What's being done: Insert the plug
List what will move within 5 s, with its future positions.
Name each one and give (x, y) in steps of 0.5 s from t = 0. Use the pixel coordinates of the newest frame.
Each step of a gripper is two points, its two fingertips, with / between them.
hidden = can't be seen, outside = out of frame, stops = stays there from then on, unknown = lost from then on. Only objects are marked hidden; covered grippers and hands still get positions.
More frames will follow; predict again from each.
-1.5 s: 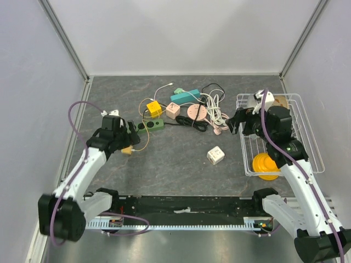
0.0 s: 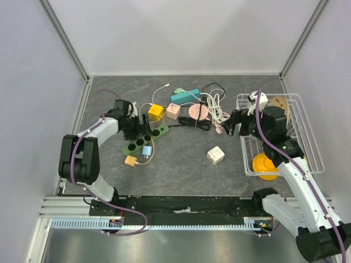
green power strip: (145, 139) (154, 150) (157, 154) stops
small blue charger: (147, 151) (164, 157) hidden hidden hidden hidden hidden hidden (137, 126) hidden hidden
small orange charger: (131, 161) (150, 175) (159, 180) (159, 180) (159, 180) (159, 180) (155, 172) (154, 164) (161, 163) stops
yellow cube socket: (156, 112) (160, 118) (161, 120) (161, 120) (161, 120) (161, 120) (161, 120) (161, 120) (161, 120) hidden hidden
robot's left gripper: (139, 139)/(153, 135) (154, 150)/(170, 150) (161, 161)/(179, 162) (164, 162)/(182, 162) (165, 162)/(179, 161) (168, 161)/(176, 161) (150, 149)/(159, 149) (108, 122)/(117, 123) (132, 123)/(140, 125) (135, 118)/(153, 118) (149, 139)/(165, 136)
robot's right gripper: (222, 123)/(239, 119) (222, 124)/(238, 120) (221, 128)/(237, 125) (221, 132)/(237, 128) (219, 134)/(235, 129) (218, 135)/(234, 131) (218, 137)/(234, 133) (218, 137)/(234, 133) (218, 138)/(233, 134) (216, 140)/(231, 136) (216, 141)/(231, 137)

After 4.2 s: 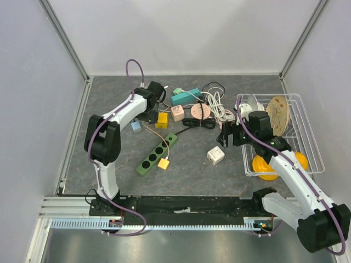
green power strip: (157, 154) (157, 154) (157, 154) (157, 154) (157, 154) (157, 154) (157, 154) (157, 154) (158, 155) (162, 157) (165, 159)
small orange charger: (163, 163) (163, 163) (163, 163) (164, 155) (129, 142) (131, 137) (135, 133) hidden hidden hidden (135, 133)
robot's left gripper: (131, 121)/(148, 123) (145, 134)/(163, 133) (154, 141)/(165, 137) (158, 136)/(158, 136) (128, 123)/(128, 123) (133, 110)/(135, 110) (127, 110)/(145, 108) (131, 151)/(148, 149) (145, 158)/(161, 156) (154, 163)/(170, 162) (157, 161)/(173, 159)
robot's right gripper: (217, 139)/(233, 134) (216, 141)/(231, 136) (215, 141)/(230, 137) (216, 141)/(231, 136) (216, 141)/(231, 136) (216, 141)/(231, 138) (213, 147)/(229, 146) (208, 153)/(224, 151) (205, 155)/(222, 156) (205, 154)/(221, 159) (205, 153)/(219, 158)

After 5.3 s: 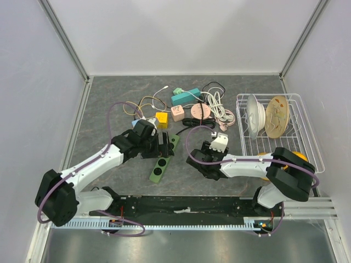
white cube adapter: hidden (200, 146) (200, 146) (197, 146) (193, 147) (191, 146) (190, 146) hidden hidden hidden (187, 144)
robot's left gripper: (157, 156)/(173, 154) (155, 147)/(171, 145) (165, 145)/(179, 146) (162, 151)/(176, 153) (158, 151)/(173, 153) (159, 151)/(175, 154) (177, 146)/(193, 154) (180, 147)/(195, 155) (179, 151)/(192, 157) (183, 151)/(194, 156) (177, 137)/(188, 142)
robot's right gripper: (206, 151)/(218, 155) (200, 150)/(201, 150) (195, 147)/(212, 145) (192, 145)/(207, 141) (180, 162)/(193, 156) (193, 141)/(209, 139) (208, 134)/(225, 134) (213, 133)/(230, 133) (213, 134)/(231, 134) (213, 136)/(230, 136) (203, 135)/(218, 128)

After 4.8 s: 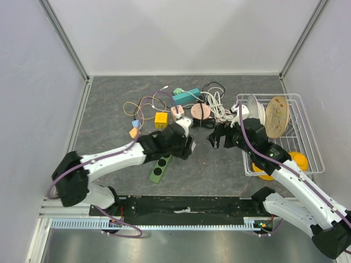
white cube adapter: (189, 145) (185, 141) (185, 145) (185, 140) (185, 136) (185, 131) (176, 139) (172, 141) stops
robot's left gripper: (179, 146)/(190, 152) (180, 141)/(186, 149) (183, 143)/(186, 154) (187, 143)/(188, 153) (184, 137)/(187, 151) (160, 135)/(172, 147) (126, 140)/(144, 140) (136, 165)/(151, 160) (141, 169)/(155, 164) (142, 170)/(156, 166) (143, 171)/(157, 167)
robot's right gripper: (208, 136)/(224, 132) (193, 139)/(202, 127) (189, 148)/(191, 136) (189, 148)/(187, 138) (189, 146)/(188, 137) (184, 134)/(187, 126) (172, 143)/(177, 134) (168, 144)/(174, 135) stops

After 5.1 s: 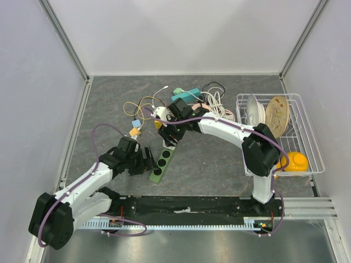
robot's left gripper: (143, 172)/(157, 167) (144, 173)/(158, 170) (144, 174)/(159, 170) (144, 174)/(158, 170) (144, 173)/(158, 170) (144, 173)/(158, 170) (143, 173)/(158, 169) (143, 173)/(158, 169) (143, 173)/(157, 170) (142, 172)/(157, 169) (140, 163)/(155, 160)
robot's right gripper: (167, 144)/(172, 135) (169, 145)/(173, 136) (168, 146)/(173, 136) (165, 144)/(169, 135) (166, 146)/(170, 136) (165, 146)/(170, 137) (167, 148)/(173, 139) (163, 147)/(169, 138) (163, 148)/(170, 140) (161, 148)/(169, 141) (160, 158)/(173, 146)

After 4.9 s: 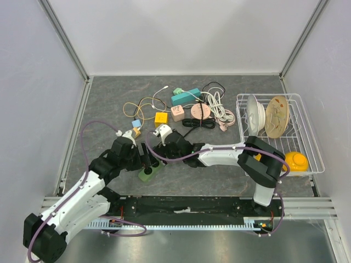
robot's left gripper: (140, 164)/(155, 160) (139, 166)/(154, 162) (140, 172)/(154, 168) (145, 171)/(155, 168) (146, 171)/(155, 168) (146, 171)/(156, 168) (146, 171)/(156, 168) (147, 171)/(156, 168) (149, 171)/(159, 168) (151, 169)/(163, 165) (152, 129)/(168, 126)
robot's right gripper: (159, 157)/(172, 145) (170, 163)/(183, 151) (163, 148)/(177, 136) (167, 155)/(178, 144) (169, 154)/(176, 146) (169, 155)/(176, 147) (169, 156)/(177, 148) (169, 155)/(176, 147) (174, 160)/(185, 148) (180, 139)/(194, 130) (200, 130)/(216, 123)

